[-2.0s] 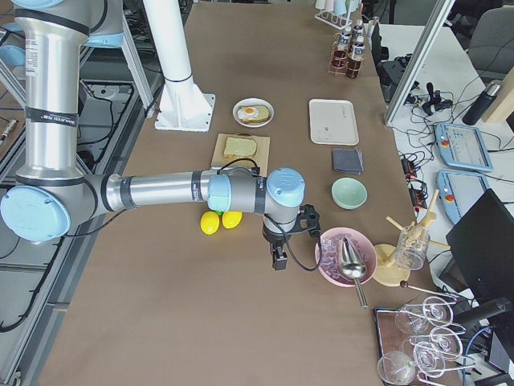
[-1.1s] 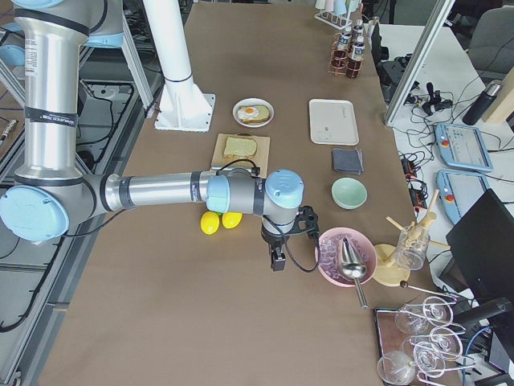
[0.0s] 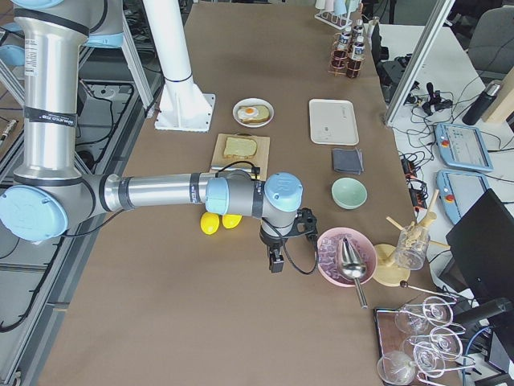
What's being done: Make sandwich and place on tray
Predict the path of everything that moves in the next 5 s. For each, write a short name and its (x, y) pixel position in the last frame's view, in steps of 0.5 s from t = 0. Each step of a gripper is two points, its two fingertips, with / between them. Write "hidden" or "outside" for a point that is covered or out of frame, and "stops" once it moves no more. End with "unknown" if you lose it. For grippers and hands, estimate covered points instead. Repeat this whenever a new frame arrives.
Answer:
robot's left gripper: outside/(283, 1) outside/(283, 2) outside/(283, 2) outside/(283, 2) outside/(283, 2) outside/(283, 2) outside/(284, 2) outside/(284, 1) outside/(289, 2) outside/(293, 5) (308, 11)/(301, 17)
robot's right gripper: (267, 240)/(273, 267) (268, 239)/(273, 267) (268, 239)/(274, 266) (268, 239)/(274, 267) (267, 240)/(273, 267) (267, 240)/(273, 267) (269, 238)/(274, 266) (269, 238)/(275, 266) (273, 233)/(279, 261) (288, 216)/(295, 243) (303, 197)/(314, 221)

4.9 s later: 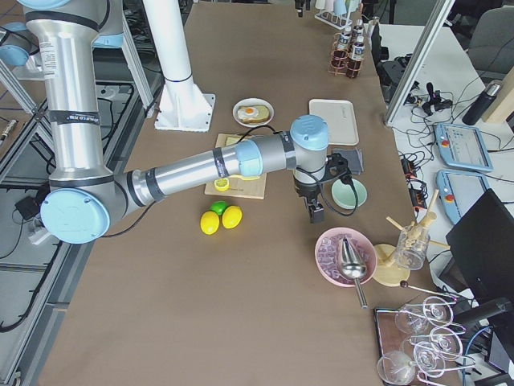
robot's left gripper: (306, 8)/(299, 15) (309, 22)/(302, 28) (306, 34)/(303, 41) (303, 37)/(300, 42) (302, 41)/(299, 46) (299, 45)/(297, 51) stops
robot's right gripper: (301, 198)/(312, 222) (308, 185)/(313, 209) (306, 163)/(311, 186) (301, 142)/(302, 164) (284, 127)/(284, 148) (265, 130)/(264, 149) (248, 140)/(247, 158) (243, 146)/(242, 156) (240, 151)/(240, 160) (240, 154)/(240, 159) (241, 151)/(241, 153)

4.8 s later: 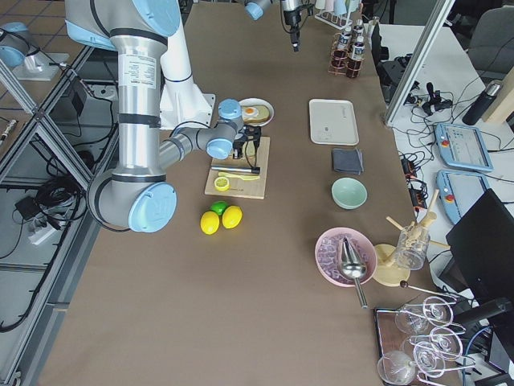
plain bread slice: (240, 147) (242, 137) (245, 127) (249, 119) (252, 113) (253, 110) hidden hidden hidden hidden (253, 107)
robot's left gripper: (298, 46)/(297, 51) (299, 46)/(297, 51) (298, 46)/(297, 51) (298, 46)/(296, 52) (298, 46)/(297, 52) (299, 48)/(298, 53) (299, 48)/(298, 54) (299, 48)/(298, 54) (294, 55)/(294, 59) (279, 70)/(279, 74) (261, 83)/(261, 87)
robot's right gripper: (241, 155)/(241, 157) (243, 141)/(242, 143) (248, 126)/(248, 127) (251, 115)/(250, 116) (250, 110)/(250, 112) (251, 112)/(251, 113) (251, 111)/(250, 113) (257, 104)/(255, 120) (270, 99)/(266, 118) (288, 118)/(284, 136) (296, 146)/(295, 165)

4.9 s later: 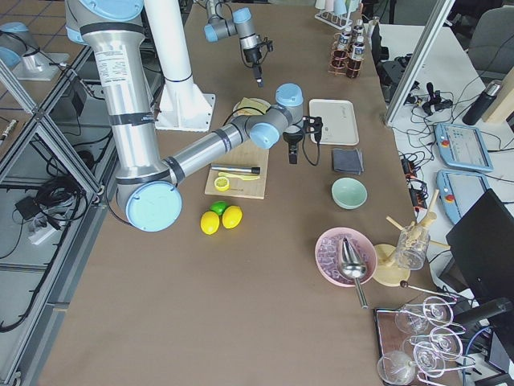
plain bread slice: (253, 107) (253, 107) (253, 107) (253, 107) (253, 107) (253, 107) (250, 108) (255, 105) (266, 101) (276, 97) (300, 99)
round white plate: (253, 113) (253, 113) (253, 113) (253, 113) (253, 113) (253, 113) (251, 113) (256, 110) (266, 107) (276, 103) (300, 104)
bread slice with fried egg: (254, 114) (254, 114) (254, 114) (254, 114) (254, 114) (254, 114) (251, 114) (256, 112) (266, 108) (276, 105) (300, 106)
robot's left gripper: (263, 81)/(263, 86) (258, 86)/(257, 91) (258, 89)/(257, 95) (259, 96)/(258, 100) (254, 100)/(254, 103) (253, 100)/(253, 103) (251, 103)/(251, 103) (252, 102)/(252, 102) (259, 97)/(259, 97) (271, 92)/(271, 93) (294, 94)/(294, 95)
robot's right gripper: (295, 142)/(294, 161) (305, 159)/(304, 178) (293, 169)/(292, 189) (289, 180)/(289, 201) (289, 181)/(290, 203) (289, 181)/(290, 203) (290, 182)/(290, 204) (291, 188)/(293, 211) (290, 211)/(295, 235) (283, 249)/(290, 278) (274, 267)/(280, 299)

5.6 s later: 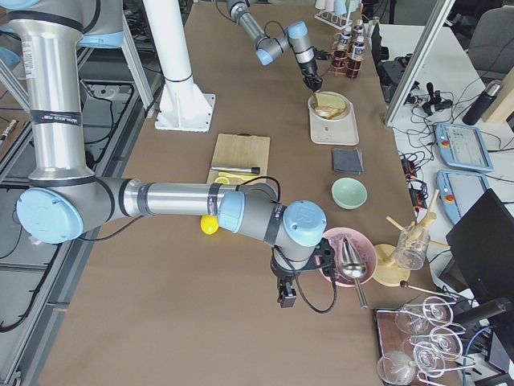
plain bread slice: (329, 101) (331, 105) (332, 109) stops
robot's left gripper: (318, 97)/(318, 97) (321, 103)/(321, 103) (320, 105)/(322, 105) (322, 97)/(331, 99) (328, 80)/(336, 83) (325, 69)/(329, 72) (323, 56)/(325, 59) (319, 31)/(318, 33) (320, 16)/(315, 21) outside/(310, 3) outside
robot's right gripper: (276, 267)/(282, 299) (280, 265)/(286, 297) (286, 261)/(293, 292) (290, 258)/(298, 289) (287, 259)/(295, 290) (287, 260)/(295, 291) (288, 260)/(295, 292) (287, 259)/(295, 290) (290, 257)/(298, 288) (290, 263)/(299, 293) (291, 267)/(301, 297)

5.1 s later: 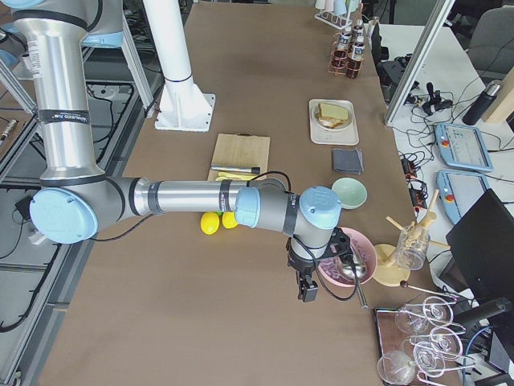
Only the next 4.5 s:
robot's right gripper: (291, 266)/(301, 297) (302, 251)/(310, 279) (302, 242)/(309, 271) (302, 242)/(309, 270) stops

